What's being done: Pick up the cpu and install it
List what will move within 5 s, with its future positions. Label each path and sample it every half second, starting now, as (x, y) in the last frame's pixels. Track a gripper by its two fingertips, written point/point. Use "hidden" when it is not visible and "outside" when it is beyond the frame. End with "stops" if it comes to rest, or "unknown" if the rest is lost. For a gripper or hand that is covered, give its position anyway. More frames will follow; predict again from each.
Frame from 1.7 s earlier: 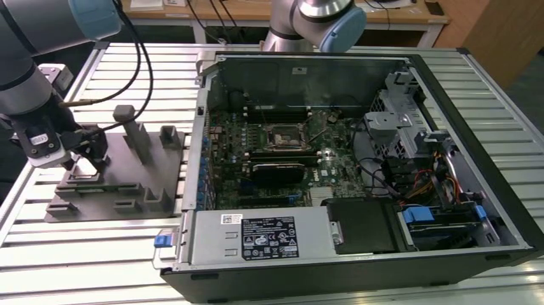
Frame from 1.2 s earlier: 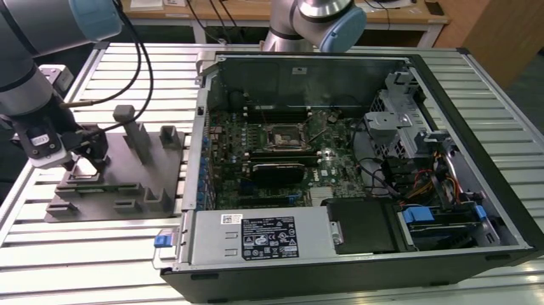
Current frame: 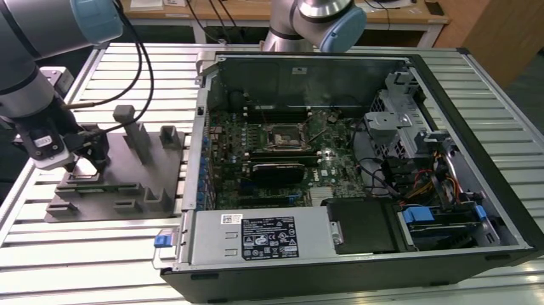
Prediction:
square silver CPU: (85, 168) (85, 168) (85, 168) (85, 168) (85, 168) (85, 168) (85, 168) (83, 165) (81, 163) (78, 160) (76, 157)
gripper: (102, 167)/(75, 168) (102, 168)/(76, 168) (103, 167)/(76, 168) (103, 167)/(76, 168) (103, 167)/(76, 168) (102, 168)/(78, 168) (102, 168)/(78, 168) (100, 166)/(77, 166) (98, 163)/(74, 164) (96, 160)/(72, 161) (94, 157)/(69, 158)

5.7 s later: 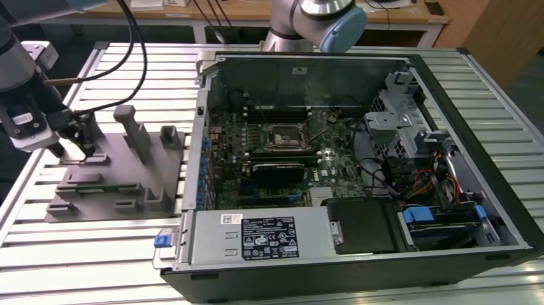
square silver CPU: (72, 153) (68, 149) (64, 145) (61, 140) (58, 134) (52, 128) (47, 122) (42, 116) (36, 107) (30, 98) (25, 92)
gripper: (91, 153)/(65, 153) (88, 149)/(62, 149) (84, 144)/(58, 145) (81, 140)/(54, 140) (78, 134)/(50, 135) (74, 128)/(46, 129) (70, 122)/(41, 123) (65, 115)/(36, 116) (61, 108)/(30, 109) (54, 97)/(23, 98) (49, 90)/(17, 91)

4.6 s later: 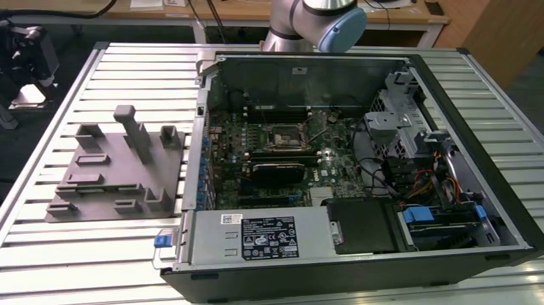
square silver CPU: (28, 97) (24, 91) (22, 89) (23, 89) (30, 89) (37, 89) (45, 89) (54, 89) (64, 89) (75, 88) (85, 88)
gripper: (53, 96)/(22, 97) (49, 89)/(17, 90) (49, 89)/(17, 90) (50, 89)/(18, 90) (55, 89)/(23, 90) (62, 89)/(31, 90) (70, 89)/(38, 90) (77, 89)/(45, 90) (86, 89)/(54, 90) (97, 89)/(65, 90) (107, 89)/(76, 90)

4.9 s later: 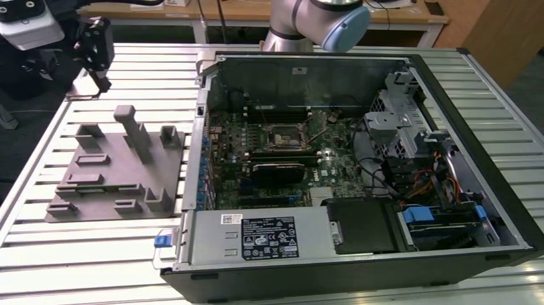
square silver CPU: (83, 88) (94, 87) (105, 87) (116, 87) (128, 87) (139, 87) (151, 87) (163, 87) (174, 87) (186, 87) (197, 87)
gripper: (105, 89)/(74, 90) (116, 89)/(84, 89) (126, 89)/(95, 89) (137, 89)/(106, 89) (148, 89)/(117, 89) (159, 89)/(129, 89) (171, 89)/(140, 89) (182, 88)/(152, 89) (193, 88)/(163, 89) (204, 88)/(174, 89) (216, 88)/(186, 89)

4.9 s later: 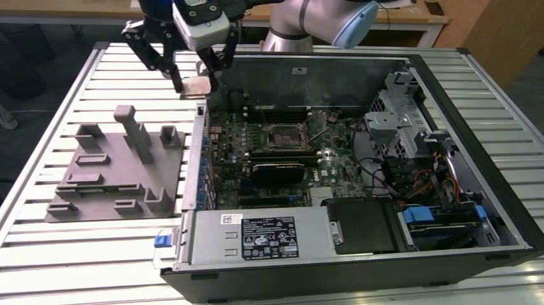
square silver CPU: (196, 86) (205, 87) (214, 88) (223, 89) (232, 91) (240, 94) (250, 96) (260, 99) (269, 102) (278, 105) (282, 108)
gripper: (214, 88)/(184, 89) (224, 88)/(194, 89) (234, 89)/(205, 89) (241, 91)/(212, 92) (247, 94)/(218, 94) (256, 96)/(227, 97) (266, 99)/(238, 99) (275, 101)/(247, 102) (284, 104)/(256, 104) (292, 107)/(265, 107) (298, 110)/(272, 111)

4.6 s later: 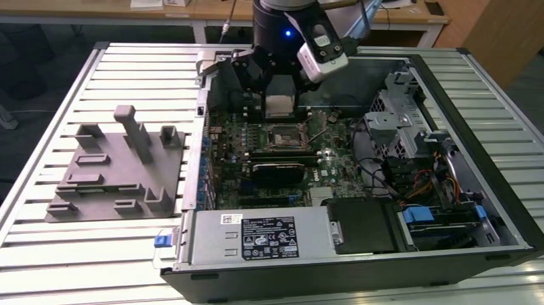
square silver CPU: (280, 106) (283, 108) (286, 110) (290, 112) (291, 113) (291, 113) stops
gripper: (293, 107)/(266, 108) (299, 111)/(273, 111) (304, 114)/(278, 115) (304, 115)/(279, 115) (303, 115)/(279, 115) (303, 114)/(278, 114) (302, 113)/(278, 113) stops

